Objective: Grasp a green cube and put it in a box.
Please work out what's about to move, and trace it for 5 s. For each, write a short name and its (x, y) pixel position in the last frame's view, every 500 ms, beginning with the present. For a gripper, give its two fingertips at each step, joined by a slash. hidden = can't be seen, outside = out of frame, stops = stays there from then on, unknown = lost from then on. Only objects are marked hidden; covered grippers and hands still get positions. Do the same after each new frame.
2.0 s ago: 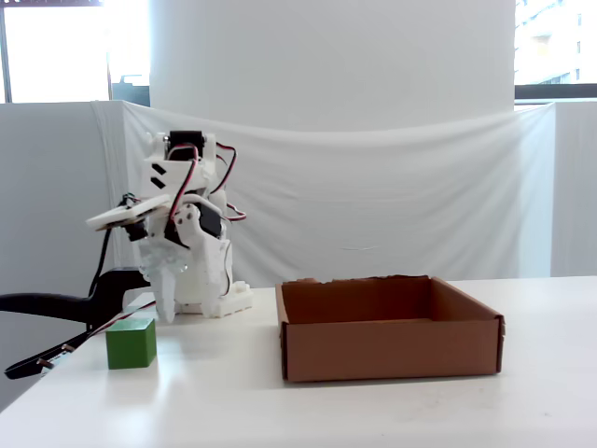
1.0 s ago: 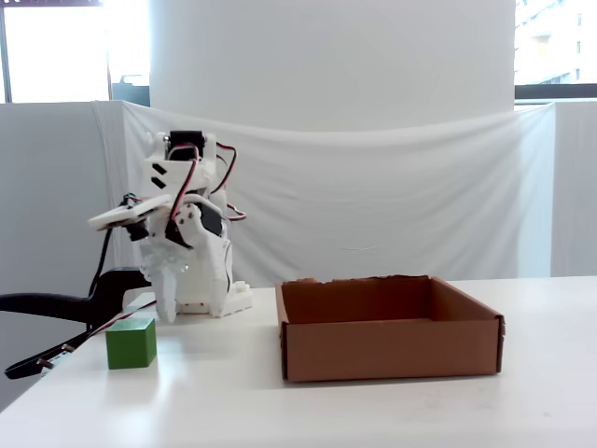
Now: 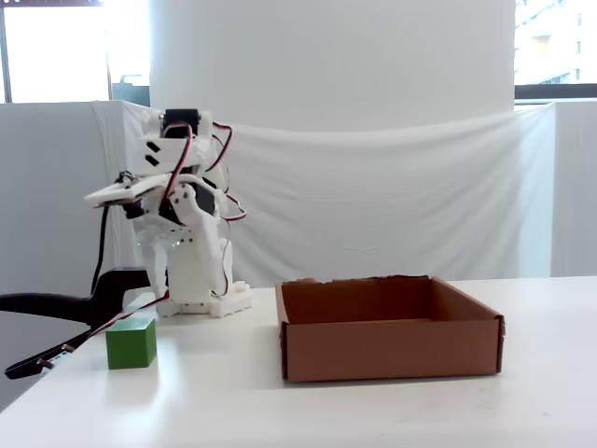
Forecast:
green cube: (132, 343) (132, 343) (132, 343) (132, 343) (132, 343) (132, 343) (131, 343) (182, 321) (247, 293) (312, 265) (338, 309)
gripper: (170, 338)/(196, 336) (135, 319)/(169, 319) (116, 354)/(156, 352) (120, 382)/(152, 380) (125, 395)/(144, 394) (123, 394)/(142, 393) (121, 394)/(133, 394) (135, 368)/(147, 367) (198, 313)/(210, 312) (297, 312)/(308, 309) (327, 354)/(338, 352)

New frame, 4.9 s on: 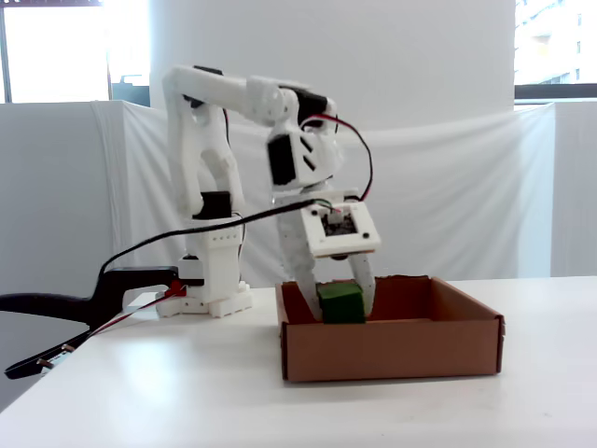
green cube: (341, 305) (322, 323) stops
gripper: (333, 346)/(344, 344) (308, 355)/(321, 354) (285, 345)/(305, 344) (235, 319)/(256, 316) (190, 346)/(207, 344) (181, 363)/(196, 361) (179, 364)/(192, 362) (176, 364)/(186, 363) (176, 363)/(186, 362) (178, 364)/(193, 362) (179, 363)/(193, 363)

